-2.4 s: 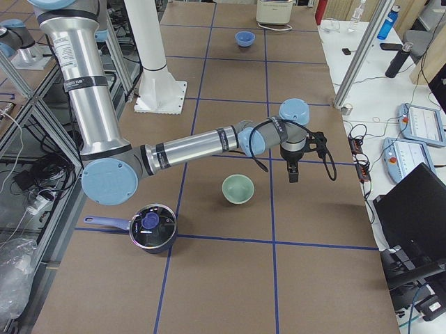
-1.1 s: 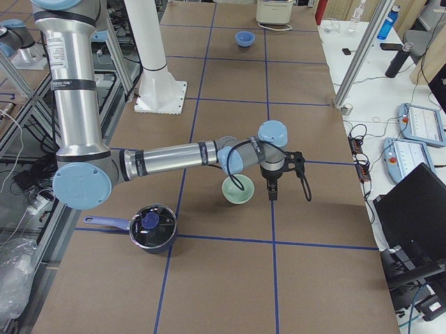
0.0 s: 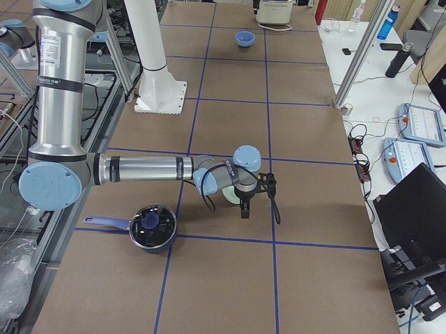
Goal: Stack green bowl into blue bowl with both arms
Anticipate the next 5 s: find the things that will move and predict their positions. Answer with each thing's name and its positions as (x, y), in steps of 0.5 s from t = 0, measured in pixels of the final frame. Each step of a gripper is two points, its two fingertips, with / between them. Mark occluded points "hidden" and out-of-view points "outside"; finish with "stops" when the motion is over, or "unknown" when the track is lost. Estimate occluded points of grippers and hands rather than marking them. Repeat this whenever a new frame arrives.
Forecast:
blue bowl: (245, 39) (245, 39) (245, 39) (245, 39) (245, 39) (249, 40) (252, 41) (255, 50) (255, 60) (254, 66) (253, 71)
robot's left gripper: (256, 9)/(254, 14) (253, 18)/(251, 24) (252, 26)/(250, 31) (251, 30)/(248, 34) (249, 34)/(247, 37) (248, 36)/(248, 36) (251, 37)/(251, 37) (256, 44)/(256, 44) (254, 58)/(254, 59) (252, 66)/(252, 66) (251, 69)/(251, 69)

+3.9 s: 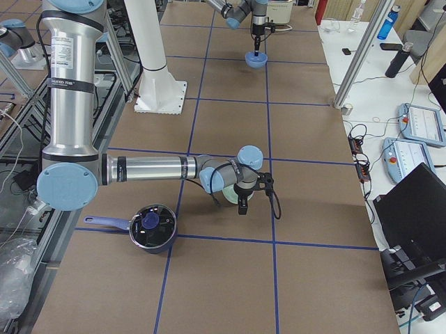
green bowl: (238, 189) (238, 190) (239, 190) (239, 191) (247, 178) (255, 165) (261, 156) (266, 146) (269, 136) (270, 124) (271, 113)
blue bowl: (256, 59) (254, 65) (253, 70) (252, 76) (252, 81) (252, 86) (249, 90) (247, 94) hidden hidden hidden
robot's left gripper: (254, 55)/(254, 56) (252, 65)/(252, 65) (251, 68)/(251, 68) (250, 71)/(250, 71) (250, 74)/(250, 74) (250, 81)/(250, 82) (246, 86)/(246, 87) (243, 89)/(244, 89) (243, 87)/(243, 90) (247, 68)/(248, 74) (255, 45)/(253, 50)
robot's right gripper: (240, 192)/(241, 211) (243, 194)/(244, 212) (241, 198)/(242, 212) (240, 205)/(240, 206) (244, 194)/(244, 195) (257, 172)/(257, 173) (265, 157)/(265, 158) (266, 155)/(266, 156) (268, 153)/(268, 154) (272, 142)/(272, 143) (268, 123)/(268, 123)

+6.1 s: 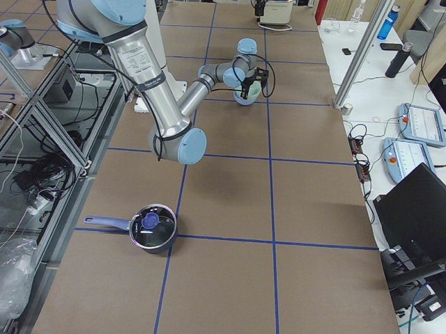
robot's right gripper: (245, 97)/(245, 98) (240, 95)/(240, 96) (239, 98)/(239, 98) (240, 97)/(240, 97) (244, 96)/(243, 97) (247, 96)/(247, 97) (248, 97)/(248, 98) (247, 97)/(247, 98) (244, 99)/(244, 100) (244, 96)/(243, 98) (249, 88)/(247, 99)

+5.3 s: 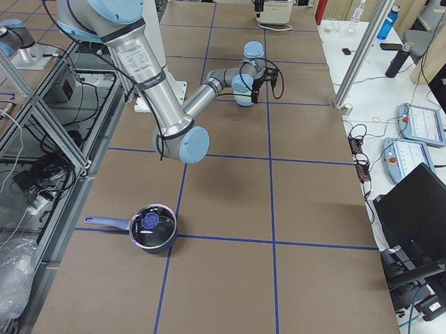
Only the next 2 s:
robot's left gripper: (260, 11)/(257, 17) (262, 6)/(259, 11) (264, 1)/(260, 7) outside/(260, 4) outside/(260, 1)
robot's right gripper: (258, 88)/(256, 102) (275, 107)/(275, 123) (280, 135)/(281, 153) (275, 164)/(277, 185) (273, 180)/(274, 203)

